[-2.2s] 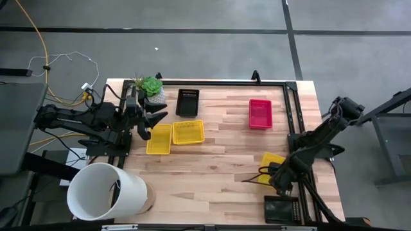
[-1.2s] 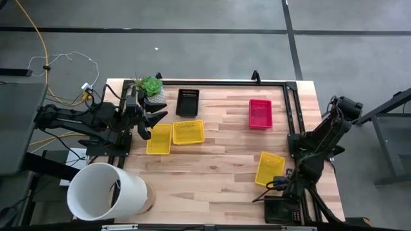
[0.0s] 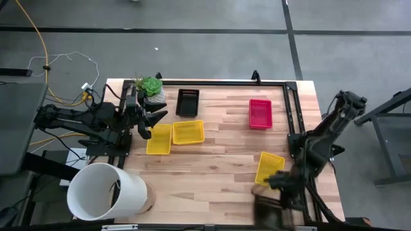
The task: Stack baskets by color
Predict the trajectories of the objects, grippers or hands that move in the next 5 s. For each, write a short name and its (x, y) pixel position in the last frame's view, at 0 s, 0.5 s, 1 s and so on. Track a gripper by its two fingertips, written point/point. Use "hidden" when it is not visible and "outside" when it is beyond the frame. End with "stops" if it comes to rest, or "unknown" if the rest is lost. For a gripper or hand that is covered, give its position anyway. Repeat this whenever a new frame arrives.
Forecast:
black plastic basket: (273, 211) (213, 135) (189, 104) (185, 102) (190, 103) stops
robot's left gripper: (167, 105)/(168, 111) (167, 105)/(167, 111) (160, 98)/(160, 106) (160, 98)/(160, 106) (160, 98)/(160, 105) (160, 98)/(160, 106) (161, 99)/(160, 106) (164, 102)/(165, 108) (166, 104)/(166, 111) (175, 117)/(177, 123) (147, 134)/(153, 136)
robot's right gripper: (282, 206)/(282, 206) (225, 134)/(225, 134) (196, 109)/(196, 109) (194, 109)/(194, 109) (199, 110)/(199, 110) (200, 109)/(203, 109) (219, 114)/(224, 108) (232, 126)/(234, 121) (236, 125)/(237, 117) stops

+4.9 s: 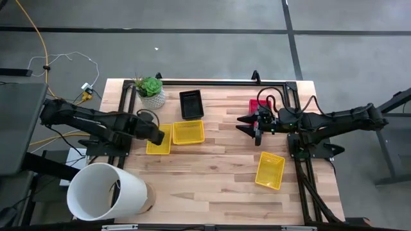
yellow plastic basket: (159, 139) (159, 139) (159, 141) (159, 133) (167, 129) (179, 130) (191, 132) (192, 135) (191, 138) stops
robot's left gripper: (150, 132)/(155, 134) (146, 137)/(152, 139) (149, 137)/(150, 137) (150, 132)/(150, 132) (161, 110)/(161, 110) (195, 119)/(195, 119) (195, 123)/(195, 123) (191, 127)/(191, 127) (192, 129)/(192, 129) (192, 126)/(192, 131) (205, 116)/(206, 122)

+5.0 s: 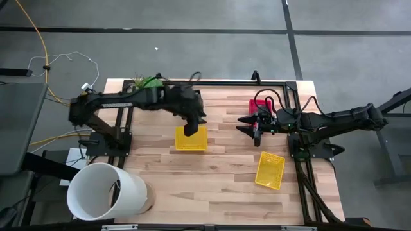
robot's left gripper: (205, 116)/(206, 122) (193, 120)/(193, 120) (194, 124)/(194, 124) (198, 117)/(198, 117) (170, 107)/(170, 107) (173, 109)/(173, 109) (179, 123)/(179, 123) stops
robot's right gripper: (236, 127)/(237, 120) (236, 127)/(237, 120) (236, 127)/(238, 120) (236, 126)/(237, 119) (236, 124)/(237, 117) (240, 141)/(240, 136) (265, 177)/(270, 173) (284, 183)/(292, 181) (282, 178)/(291, 177) (277, 176)/(286, 175) (275, 176)/(282, 176)

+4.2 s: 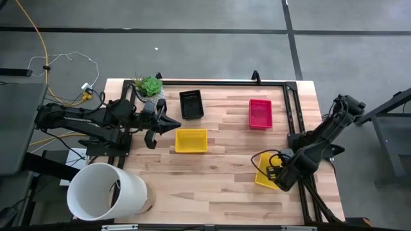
yellow plastic basket: (270, 170) (267, 169) (264, 169) (260, 168) (249, 158) (235, 150) (217, 146) (201, 143) (195, 144) stops
robot's right gripper: (280, 176)/(288, 175) (274, 177)/(282, 176) (276, 176)/(277, 176) (267, 169)/(267, 169) (253, 151)/(253, 151) (248, 144)/(248, 144) (224, 134)/(224, 134) (198, 131)/(198, 131) (193, 132)/(193, 132) (189, 124)/(189, 124) (189, 131)/(189, 131)

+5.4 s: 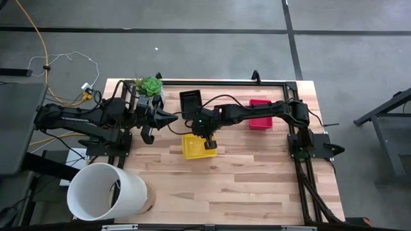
robot's left gripper: (178, 117)/(178, 117) (178, 118)/(178, 118) (178, 115)/(178, 115) (178, 115)/(178, 115) (178, 115)/(178, 115) (178, 115)/(178, 115) (178, 115)/(178, 115) (178, 120)/(178, 120) (178, 120)/(178, 120) (172, 124)/(172, 124) (161, 129)/(161, 129)
robot's right gripper: (198, 135)/(198, 135) (199, 134)/(199, 134) (196, 138)/(196, 138) (199, 137)/(199, 137) (204, 139)/(204, 139) (205, 141)/(202, 133) (230, 140)/(229, 136) (224, 128)/(224, 128) (229, 111)/(229, 111) (233, 112)/(233, 112) (233, 114)/(233, 114)

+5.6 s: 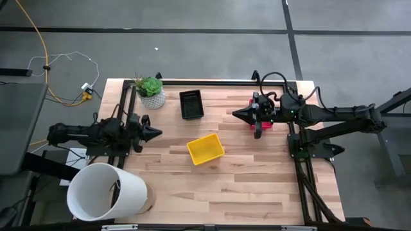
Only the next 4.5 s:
robot's right gripper: (233, 113)/(233, 113) (233, 114)/(233, 114) (252, 123)/(252, 123) (262, 130)/(262, 130) (258, 134)/(258, 134) stops

